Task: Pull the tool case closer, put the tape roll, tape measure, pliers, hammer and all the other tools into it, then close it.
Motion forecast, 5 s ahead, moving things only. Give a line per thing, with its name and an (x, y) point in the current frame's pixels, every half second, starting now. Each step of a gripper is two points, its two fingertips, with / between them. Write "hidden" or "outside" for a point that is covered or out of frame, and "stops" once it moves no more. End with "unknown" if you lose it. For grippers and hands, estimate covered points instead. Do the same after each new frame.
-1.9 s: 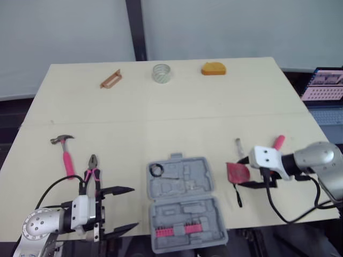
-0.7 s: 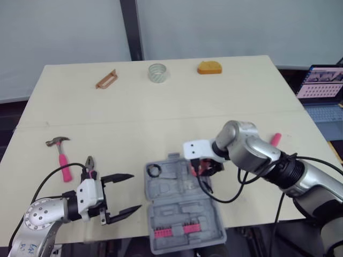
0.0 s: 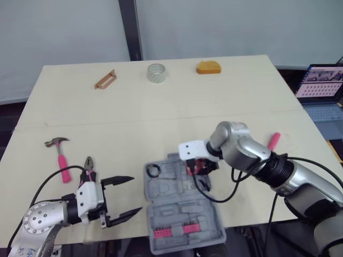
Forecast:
left gripper: (135, 178)/(143, 208) (134, 179)/(142, 209) (134, 179)/(142, 209) (134, 179)/(142, 209) (132, 179)/(140, 209) (130, 179)/(137, 209) (129, 178)/(136, 208) (128, 172)/(137, 200) (114, 188)/(124, 214) (109, 193)/(121, 219) (105, 190)/(119, 212)
right gripper: (195, 157)/(197, 174) (193, 155)/(197, 175) (195, 156)/(197, 171) (198, 158)/(197, 168) (197, 159)/(196, 169) (196, 160)/(195, 170) (195, 161)/(194, 170) (198, 160)/(196, 169) (234, 184)/(231, 199) (239, 187)/(234, 206) (239, 182)/(233, 206)

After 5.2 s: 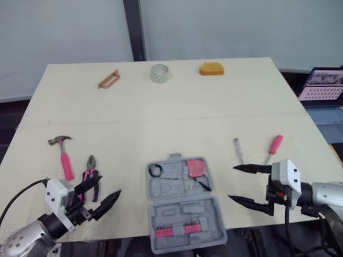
pink and black pliers: (91, 178) (91, 178) (92, 177) (93, 176) (96, 174) (109, 171) (152, 165) (166, 173) (171, 171) stops
left gripper: (102, 176)/(121, 190) (81, 177)/(104, 182) (79, 178)/(103, 177) (87, 176)/(105, 177) (91, 174)/(105, 176) (104, 169)/(115, 173) (154, 159)/(157, 173) (171, 166)/(172, 180) (176, 163)/(177, 178) stops
right gripper: (233, 168)/(228, 195) (227, 165)/(223, 192) (226, 163)/(222, 191) (227, 164)/(223, 190) (228, 162)/(223, 189) (226, 158)/(220, 184) (211, 150)/(207, 176) (198, 155)/(195, 181) (188, 158)/(186, 185) (186, 157)/(184, 184) (185, 160)/(183, 187)

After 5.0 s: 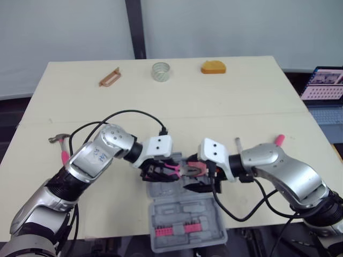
pink and black pliers: (173, 171) (173, 172) (175, 172) (182, 174) (185, 176) (177, 179) (175, 181) (174, 183) stops
left gripper: (177, 164)/(178, 179) (179, 165)/(179, 180) (175, 162)/(176, 179) (153, 146)/(156, 172) (128, 162)/(133, 194) (112, 172)/(119, 203) (109, 174)/(117, 204) (110, 175)/(118, 204) (111, 175)/(119, 204) stops
right gripper: (185, 160)/(183, 187) (185, 165)/(183, 179) (187, 166)/(185, 178) (196, 169)/(194, 180) (197, 170)/(197, 180) (188, 171)/(188, 182) (186, 173)/(186, 184) (185, 174)/(186, 186) (183, 173)/(185, 189) (178, 173)/(179, 187) (177, 177)/(177, 179)

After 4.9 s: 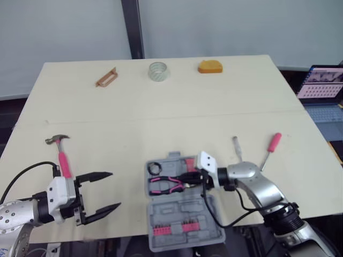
left gripper: (113, 173)/(121, 203) (111, 175)/(120, 203) (113, 176)/(121, 205) (114, 174)/(122, 203) (115, 172)/(123, 201) (116, 172)/(125, 200) (117, 178)/(126, 204) (103, 188)/(115, 213) (105, 197)/(112, 210) (122, 199)/(124, 203) (139, 201)/(139, 203)
right gripper: (177, 177)/(177, 179) (176, 177)/(176, 179) (175, 178)/(175, 180) (176, 179)/(176, 181) (176, 180)/(176, 182) (180, 180)/(180, 183) (212, 168)/(209, 183) (232, 181)/(226, 201) (233, 190)/(231, 200) (225, 194)/(225, 196) (214, 193)/(214, 195)

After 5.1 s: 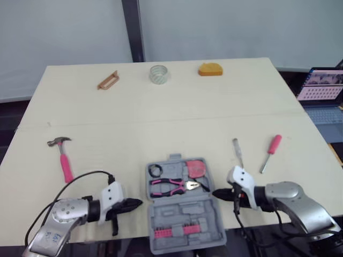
pink tape measure: (196, 169) (196, 169) (197, 169) (196, 163) (196, 159) (195, 156) (194, 153) (193, 151) (191, 150) stops
pink and black pliers: (173, 187) (173, 187) (174, 186) (174, 180) (174, 176) (173, 171) (172, 168) (171, 166) (169, 164) stops
grey tool case: (183, 203) (183, 203) (184, 203) (183, 196) (183, 190) (182, 185) (180, 182) (178, 179) (177, 178) stops
black tape roll: (155, 171) (155, 171) (156, 170) (156, 165) (156, 160) (156, 156) (156, 153) (155, 151) (153, 150) stops
left gripper: (143, 201)/(143, 203) (148, 201)/(148, 202) (154, 200)/(154, 202) (154, 194)/(154, 195) (154, 188)/(154, 189) (154, 183)/(154, 185) (152, 179)/(152, 181) (151, 177)/(151, 178) (151, 176)/(151, 177) (149, 175)/(149, 177) (148, 175)/(148, 177)
right gripper: (212, 193)/(212, 194) (211, 194)/(211, 196) (209, 194)/(209, 195) (208, 187)/(208, 189) (208, 183)/(208, 185) (207, 179)/(207, 180) (205, 176)/(205, 177) (203, 174)/(203, 175) (202, 171)/(202, 173) (200, 173)/(200, 174) (199, 173)/(199, 175)

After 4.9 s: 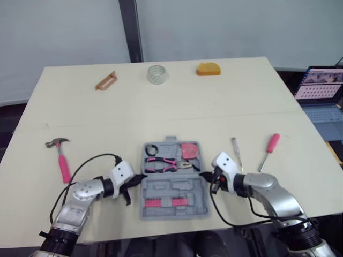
pink tape measure: (189, 150) (189, 150) (189, 150) (189, 150) (191, 150) (193, 151) (199, 151) (196, 150) stops
pink and black pliers: (167, 164) (167, 164) (167, 164) (167, 164) (168, 164) (170, 164) (176, 164) (174, 164) stops
grey tool case: (175, 178) (175, 178) (175, 178) (175, 178) (176, 178) (178, 178) (182, 177) (180, 177) stops
black tape roll: (151, 150) (151, 150) (151, 150) (151, 150) (153, 149) (155, 149) (161, 148) (158, 148) stops
left gripper: (147, 175)/(147, 177) (147, 176)/(147, 177) (136, 178)/(137, 182) (105, 182)/(113, 198) (85, 195)/(98, 219) (86, 194)/(100, 219) (89, 192)/(103, 215) (92, 188)/(106, 213) (125, 173)/(133, 203) (136, 168)/(141, 197) (134, 169)/(141, 197)
right gripper: (199, 173)/(199, 175) (202, 173)/(202, 174) (215, 176)/(214, 179) (232, 183)/(229, 194) (237, 188)/(234, 210) (238, 184)/(233, 206) (237, 179)/(231, 200) (236, 177)/(230, 198) (247, 169)/(235, 186) (258, 158)/(238, 168) (253, 155)/(234, 161)

